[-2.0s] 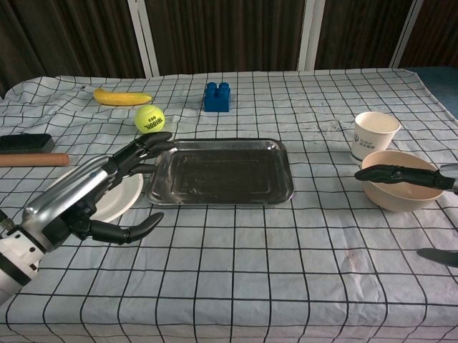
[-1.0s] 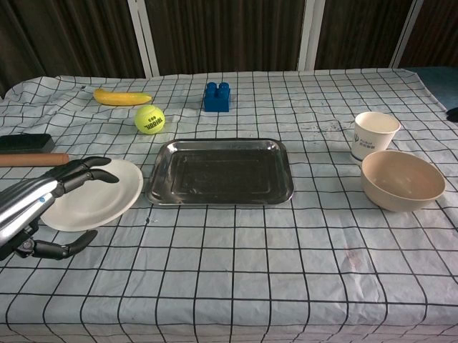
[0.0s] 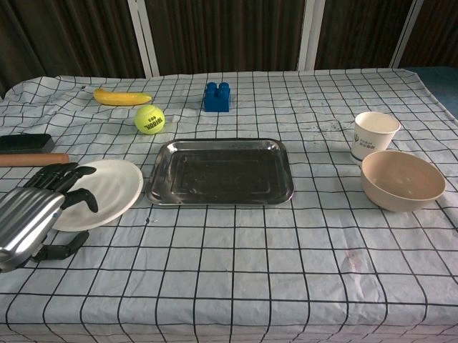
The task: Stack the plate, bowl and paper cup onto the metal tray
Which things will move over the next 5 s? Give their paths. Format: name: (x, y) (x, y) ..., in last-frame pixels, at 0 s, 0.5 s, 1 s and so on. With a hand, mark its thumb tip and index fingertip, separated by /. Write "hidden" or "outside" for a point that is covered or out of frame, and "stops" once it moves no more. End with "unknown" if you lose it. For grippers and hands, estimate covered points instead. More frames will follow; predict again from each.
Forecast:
white paper plate: (92, 195) (92, 191) (91, 182) (83, 174) (88, 122) (195, 121) (217, 146) (221, 160) (211, 169) (181, 169) (178, 171)
left robot hand: (88, 233)/(96, 212) (83, 225)/(82, 218) (71, 208)/(72, 205) (62, 191)/(62, 188) (56, 142)/(55, 139) (163, 139)/(163, 134) (192, 158)/(193, 154) (195, 174)/(206, 146) (171, 181)/(187, 124) (134, 166)/(154, 109) (128, 167)/(153, 107)

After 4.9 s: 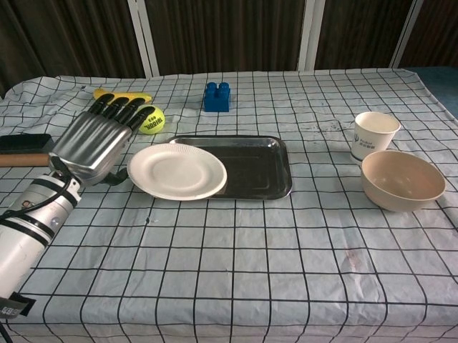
white paper plate: (177, 171) (179, 171) (179, 171) (180, 171) (180, 171) (180, 171) (194, 169) (209, 170) stops
left robot hand: (131, 169)/(155, 109) (114, 159)/(145, 103) outside outside outside outside outside outside outside outside outside
right robot hand: outside outside (457, 146)/(421, 90) (353, 164)/(325, 119) (211, 184)/(188, 165) (153, 195)/(134, 189) (163, 194)/(146, 188) (188, 185)/(172, 179) (193, 185)/(166, 173) (331, 198)/(286, 154) (401, 209)/(357, 170)

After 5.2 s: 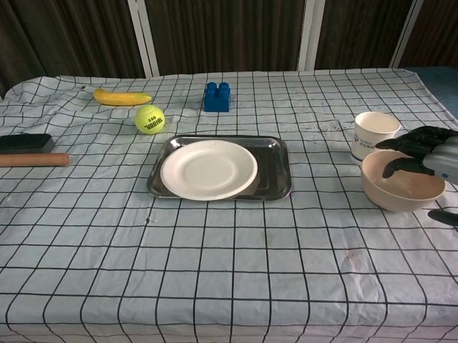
beige bowl: (402, 181) (401, 179) (393, 174) (365, 149) (257, 117) (211, 144) (202, 153) (206, 154) stops
right robot hand: (429, 213)/(385, 177) (422, 207)/(413, 197) (417, 188)/(408, 173) (392, 159)/(385, 142) (276, 128)/(269, 111) (226, 154)/(218, 140) (220, 165)/(209, 148) (253, 156)/(228, 123) (384, 130)/(354, 91) (429, 132)/(405, 100) (397, 147)/(387, 126)

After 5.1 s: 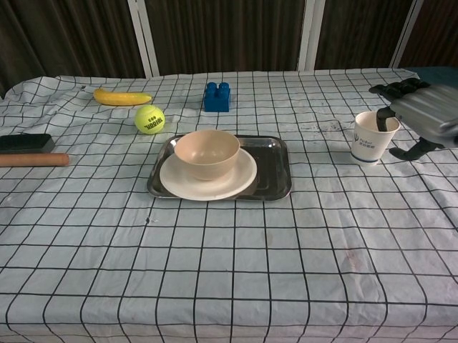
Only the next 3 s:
white paper cup: (374, 138) (378, 128) (320, 92) (241, 96) (213, 125) (205, 142) (206, 144)
right robot hand: (390, 150)/(383, 131) (387, 135)/(384, 121) (326, 100)/(324, 83) (247, 102)/(244, 85) (217, 134)/(214, 119) (215, 150)/(209, 137) (228, 137)/(212, 113)

